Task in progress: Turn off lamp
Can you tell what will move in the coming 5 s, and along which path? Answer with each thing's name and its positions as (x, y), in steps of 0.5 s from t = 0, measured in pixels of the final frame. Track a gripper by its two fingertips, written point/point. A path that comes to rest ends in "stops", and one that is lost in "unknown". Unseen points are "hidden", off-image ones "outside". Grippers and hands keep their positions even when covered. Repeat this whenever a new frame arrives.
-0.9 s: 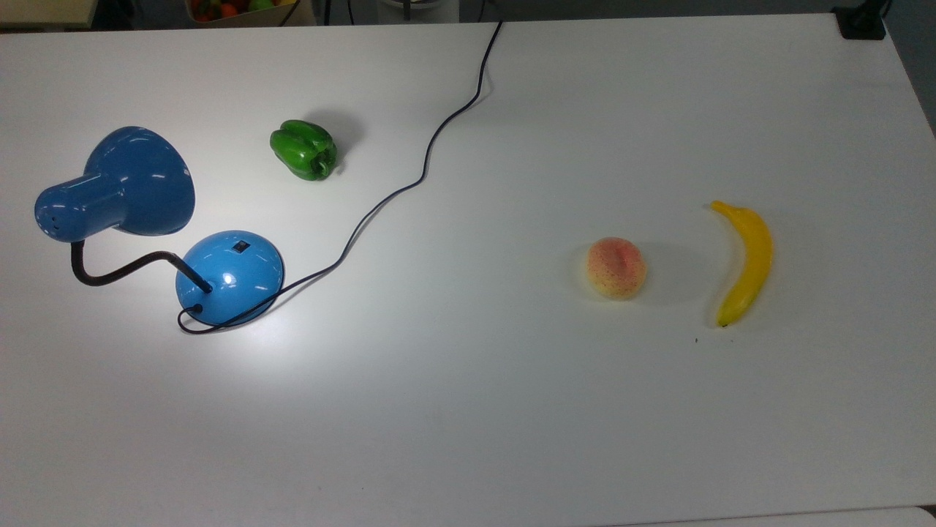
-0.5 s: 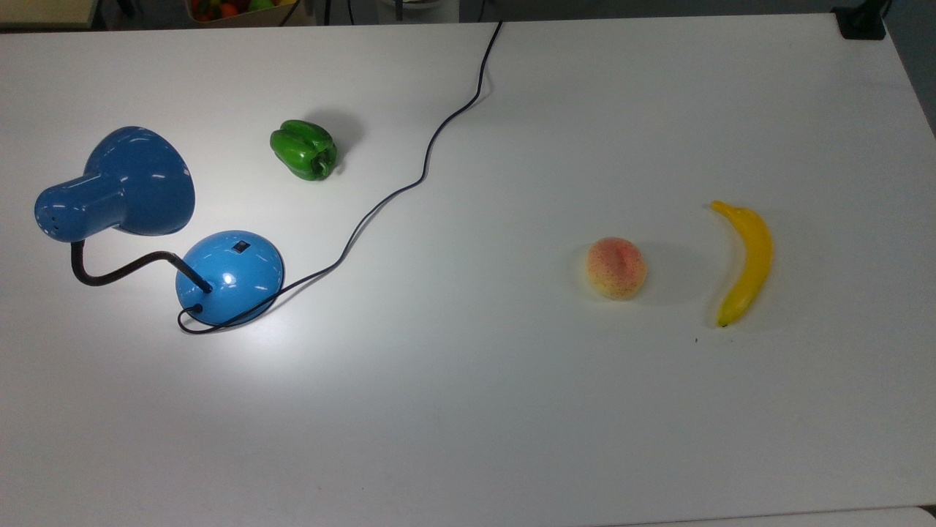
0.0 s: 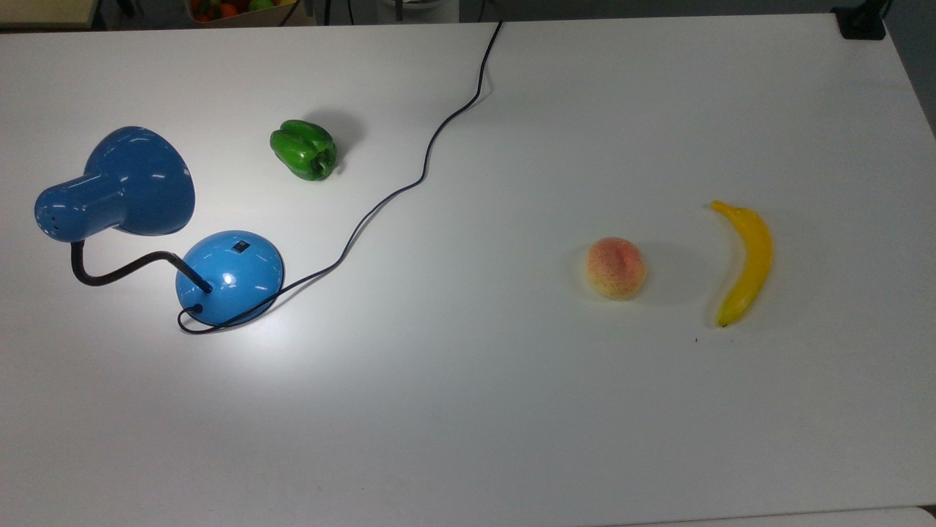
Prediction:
gripper: (313, 10)/(395, 13) (323, 15)/(387, 17) (355, 21)/(356, 21) (334, 43)/(335, 43) (296, 111)/(297, 111) (274, 168)/(274, 168) (263, 207)/(264, 207) (248, 230)/(249, 230) (245, 240)/(245, 240) stops

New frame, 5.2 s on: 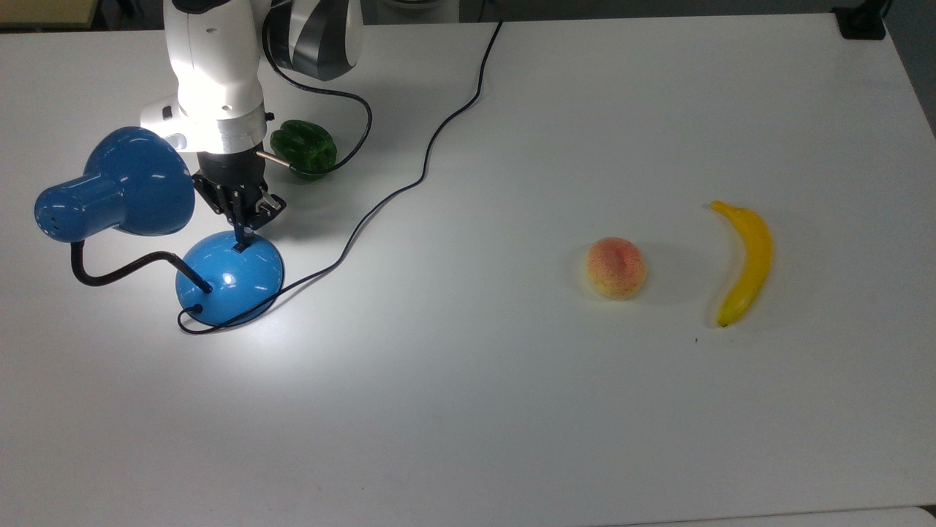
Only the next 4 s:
gripper: (246, 244)/(247, 244) (247, 244)/(248, 244) (247, 244)/(248, 244) (255, 224)/(255, 224) (309, 176)/(309, 176) (373, 113)/(373, 113) (393, 51)/(394, 51) (355, 30)/(412, 29) (327, 9)/(409, 9)

